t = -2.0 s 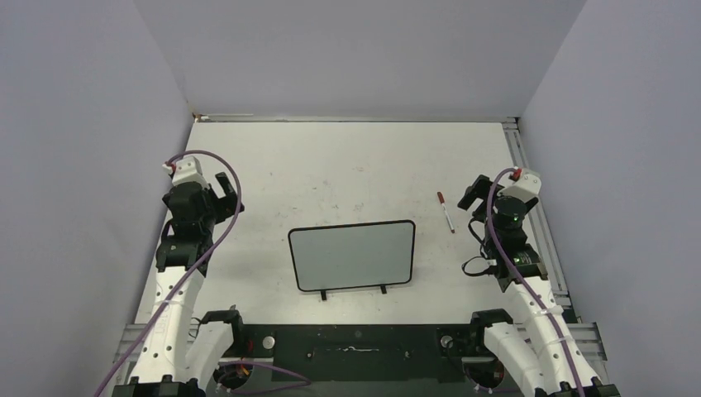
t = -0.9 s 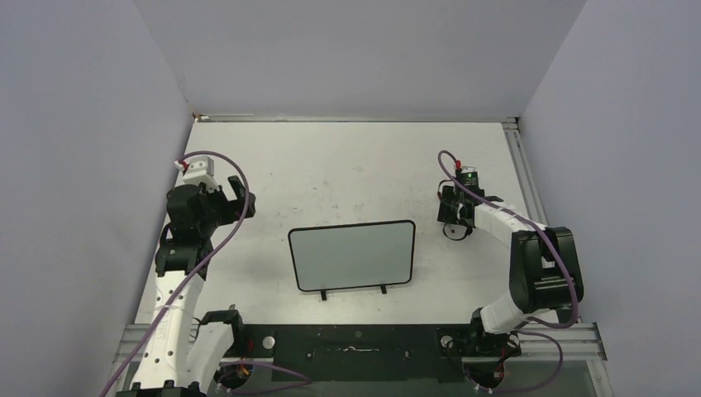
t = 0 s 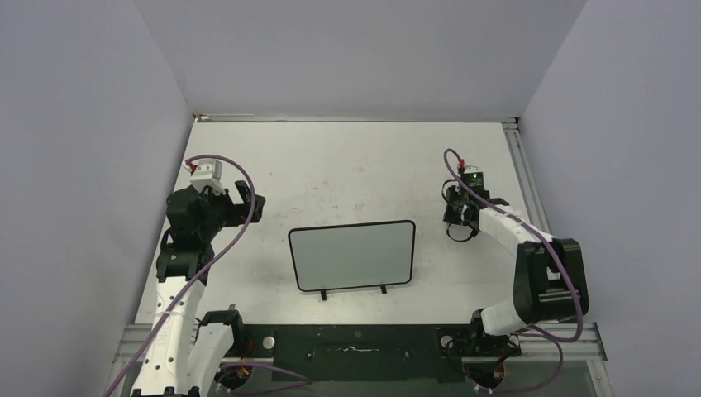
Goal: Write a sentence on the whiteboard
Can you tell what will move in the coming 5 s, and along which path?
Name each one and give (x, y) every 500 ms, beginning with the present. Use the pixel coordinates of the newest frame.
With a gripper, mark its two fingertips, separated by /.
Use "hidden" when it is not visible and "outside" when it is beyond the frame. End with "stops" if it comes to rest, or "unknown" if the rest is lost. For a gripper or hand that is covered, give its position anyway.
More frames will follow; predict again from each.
white marker pen: (449, 211) (401, 193) (358, 220) (348, 263) (352, 288) (353, 301) (355, 298) (360, 295) (363, 291) (366, 290) (378, 262)
red marker cap: hidden (392, 169) (337, 200) (321, 248) (324, 275) hidden hidden (332, 301) (334, 296) stops
robot's left gripper: (231, 199)/(263, 197) (258, 152)/(291, 170) (297, 191)/(319, 234) (306, 231)/(316, 274) (325, 273)/(324, 306) (329, 285)/(327, 316) (329, 302)/(329, 307) (337, 301)/(337, 305) (341, 298)/(341, 302) (342, 300)/(342, 304) (342, 292)/(342, 296)
robot's right gripper: (446, 217)/(450, 218) (411, 172)/(415, 171) (347, 235)/(349, 232) (348, 269)/(350, 267) (352, 291)/(354, 288) (353, 304)/(354, 301) (350, 310)/(357, 296) (353, 306)/(362, 289) (350, 298)/(353, 292) (352, 296)/(354, 294) (378, 259)/(380, 255)

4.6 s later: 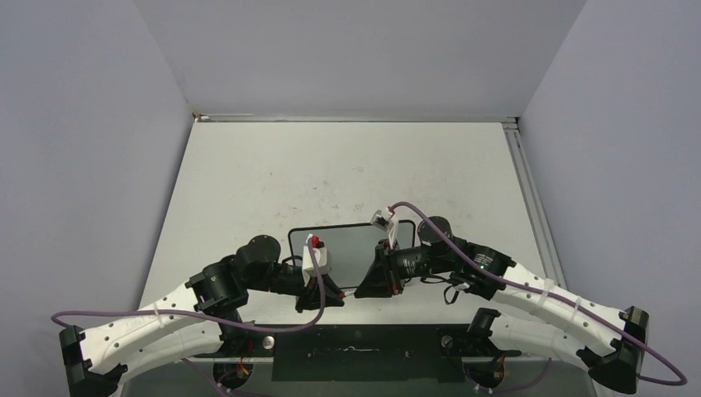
white marker pen: (371, 288) (381, 253) (405, 202) (420, 179) (427, 182) (429, 188) (429, 191) (427, 195) (424, 200) (421, 199) (417, 197)
red marker cap: (337, 295) (335, 291) (301, 211) hidden hidden hidden (264, 253) hidden hidden hidden hidden
robot's left gripper: (344, 297)/(344, 301) (340, 292)/(341, 296) (326, 219)/(328, 223) (244, 175)/(248, 175) (242, 230)/(245, 227) (249, 241)/(252, 239) (250, 249)/(257, 244) (242, 232)/(258, 224) (262, 244)/(278, 241) (270, 265)/(281, 264) (295, 287)/(305, 286)
robot's right gripper: (356, 293)/(357, 290) (383, 254)/(384, 250) (406, 212)/(409, 208) (412, 174)/(417, 172) (420, 179)/(426, 178) (423, 187)/(428, 186) (423, 189)/(428, 188) (421, 198)/(425, 196) (419, 200)/(423, 198) (414, 200)/(419, 198) (411, 196)/(415, 194)

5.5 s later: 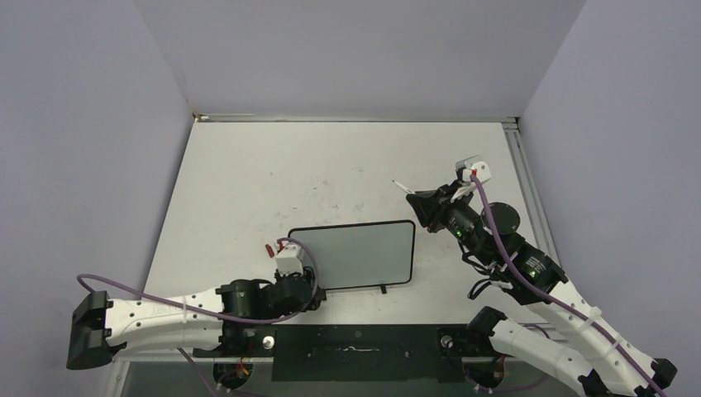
white marker pen: (414, 195) (414, 194) (414, 194) (414, 194) (415, 194) (416, 194) (416, 194) (408, 200) (385, 214) (357, 226) (348, 224)
black-framed whiteboard: (353, 256) (353, 256) (354, 255) (357, 251) (362, 242) (367, 234) stops
robot's left gripper: (310, 292)/(322, 292) (319, 295)/(330, 295) (323, 296)/(328, 296) (326, 293)/(330, 293) (332, 283)/(336, 283) (336, 273)/(345, 273) (343, 276)/(363, 279) (322, 253)/(344, 257) (297, 200)/(316, 208) (308, 209)/(318, 218) (311, 212)/(315, 215)
robot's right gripper: (409, 194)/(414, 192) (409, 193)/(413, 191) (409, 193)/(413, 191) (409, 193)/(413, 191) (409, 193)/(414, 191) (411, 193)/(416, 191) (412, 193)/(417, 191) (408, 196)/(412, 194) (386, 212)/(390, 209) (351, 225)/(355, 222) (341, 223)/(344, 220)

